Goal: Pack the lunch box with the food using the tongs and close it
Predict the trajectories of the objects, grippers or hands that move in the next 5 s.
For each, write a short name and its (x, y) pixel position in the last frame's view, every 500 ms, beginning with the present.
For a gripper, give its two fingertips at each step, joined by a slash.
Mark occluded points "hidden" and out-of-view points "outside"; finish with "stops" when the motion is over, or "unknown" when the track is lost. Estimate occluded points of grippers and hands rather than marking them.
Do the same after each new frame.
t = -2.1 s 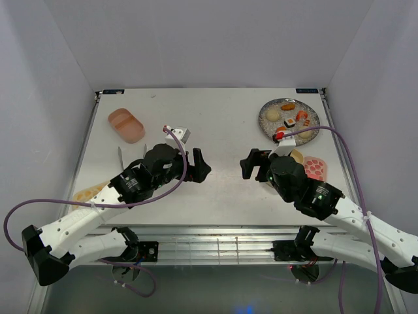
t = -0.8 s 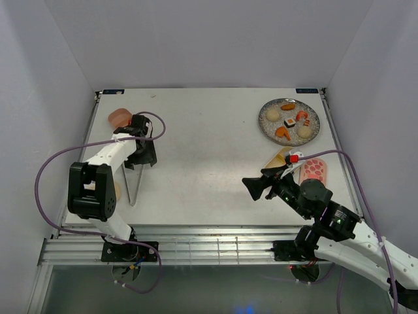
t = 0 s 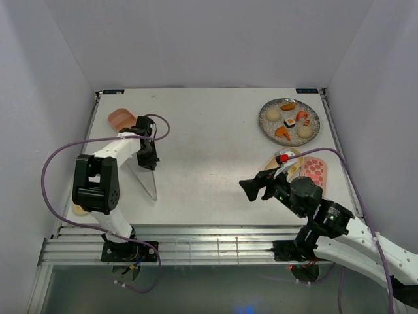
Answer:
metal tongs: (145, 171) (182, 166) (203, 162) (208, 162) stops
robot's left gripper: (154, 169)/(154, 169) (191, 166)/(191, 166) (212, 162)/(215, 161) (199, 140)/(219, 138) (137, 125)/(159, 116) (151, 142)/(169, 137) (164, 160)/(178, 154) (163, 161)/(177, 156) (164, 164)/(178, 159) stops
robot's right gripper: (240, 181)/(257, 173) (237, 188)/(254, 180) (237, 190)/(254, 181) (232, 186)/(250, 179) (206, 166)/(224, 161) (201, 172)/(219, 166) (199, 167)/(217, 162) (198, 168)/(217, 163) (199, 167)/(216, 162) (198, 164)/(215, 159) (198, 162)/(215, 157)

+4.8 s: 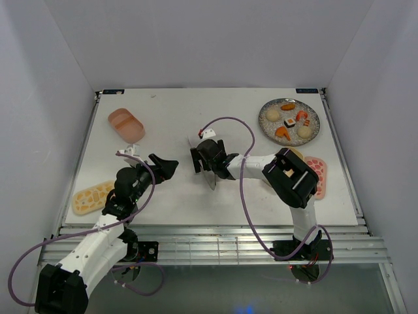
metal tongs: (206, 160) (207, 161) (211, 155) (221, 151) (224, 162) (222, 164) (222, 165) (223, 166) (222, 166) (223, 158) (250, 129)
robot's right gripper: (198, 163)/(216, 158) (198, 162)/(215, 158) (204, 167)/(217, 162) (214, 148)/(228, 142) (219, 167)/(230, 162) (216, 169)/(228, 163) (215, 172)/(230, 165) (216, 175)/(232, 168) (217, 176)/(232, 169) (221, 169)/(234, 162) (232, 129)/(245, 125)

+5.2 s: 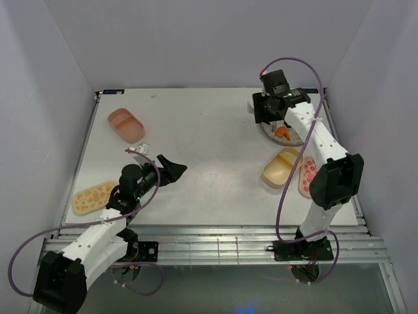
metal tongs: (264, 115) (281, 118) (280, 122) (280, 124) (280, 123) (281, 132) (280, 161) (283, 175) (283, 181) (285, 176) (287, 171)
round beige bun: hidden (273, 114) (273, 114) (274, 114) (275, 112) (276, 118) (274, 142) (278, 158) (278, 167) stops
robot's left gripper: (173, 169)/(186, 166) (185, 174)/(198, 173) stops
robot's right gripper: (259, 121)/(273, 119) (277, 121)/(290, 122) (275, 122)/(288, 122) (274, 126)/(285, 126) (275, 126)/(284, 126) (281, 123)/(288, 123) (276, 162)/(283, 162) (279, 178)/(287, 179) (280, 185)/(288, 186) (276, 183)/(289, 185) (281, 177)/(294, 180)

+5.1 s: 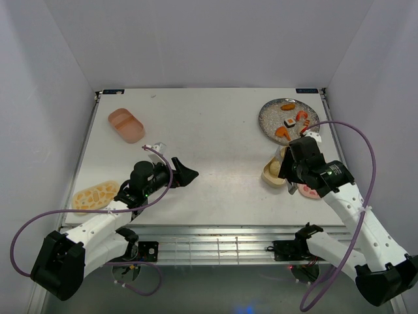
metal tongs: (287, 170) (287, 153) (287, 136) (285, 139) (283, 142) (283, 140) stops
robot's left gripper: (184, 173)/(198, 173) (185, 175)/(198, 174) (187, 175)/(200, 174) (187, 175)/(200, 174) (187, 175)/(200, 174) (187, 174)/(200, 174) (187, 174)/(199, 174) (187, 174)/(199, 174) (190, 180)/(202, 180) stops
robot's right gripper: (282, 172)/(294, 175) (281, 142)/(293, 144) (282, 142)/(293, 144) (278, 139)/(289, 141) (276, 145)/(288, 147) stops

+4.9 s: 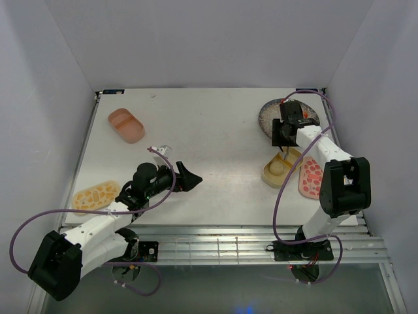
metal tongs: (283, 139) (285, 132) (289, 131) (293, 132) (299, 135) (302, 138) (299, 139) (298, 139) (297, 138) (298, 136) (299, 133)
robot's right gripper: (277, 144)/(288, 145) (278, 138)/(288, 138) (279, 139)/(291, 139) (285, 138)/(296, 138) (287, 141)/(296, 141) (291, 146)/(299, 147) (289, 148)/(297, 149) (288, 147)/(295, 147) (286, 146)/(294, 146) (286, 144)/(293, 145) (289, 139)/(297, 140)

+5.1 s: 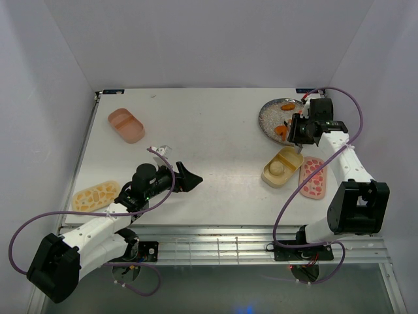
metal tongs: (300, 133) (300, 129) (300, 122) (299, 117) (299, 118) (301, 121) (303, 126) (305, 132) (309, 132) (306, 127) (303, 122)
robot's right gripper: (289, 139)/(297, 140) (291, 137)/(299, 138) (292, 127)/(299, 128) (291, 125)/(299, 126) (289, 122)/(298, 123) (289, 122)/(300, 123) (298, 132)/(310, 132) (300, 139)/(311, 140) (302, 139)/(314, 141) (300, 130)/(312, 132) (292, 126)/(303, 127)

